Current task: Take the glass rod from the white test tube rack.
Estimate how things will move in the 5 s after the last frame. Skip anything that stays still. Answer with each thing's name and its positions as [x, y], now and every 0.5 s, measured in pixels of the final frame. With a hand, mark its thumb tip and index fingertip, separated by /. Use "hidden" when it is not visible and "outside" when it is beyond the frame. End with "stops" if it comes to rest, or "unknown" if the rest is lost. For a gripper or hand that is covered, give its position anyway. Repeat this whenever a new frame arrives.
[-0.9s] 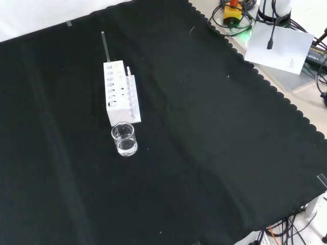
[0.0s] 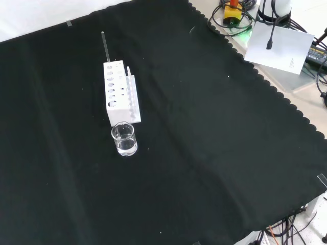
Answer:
white robot hand: outside outside outside outside outside outside [106, 10]/[73, 4] [108, 22]/[76, 16] [110, 31]/[80, 28] [110, 36]/[83, 35] [108, 38]/[86, 38]

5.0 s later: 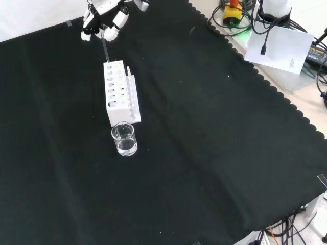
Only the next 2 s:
glass rod: [107, 56] [107, 56] [107, 56] [110, 54] [105, 43]
white robot hand: [108, 38]/[86, 38] [111, 40]/[92, 41] [113, 42]/[99, 44] [112, 44]/[104, 45] [108, 31]/[99, 32]

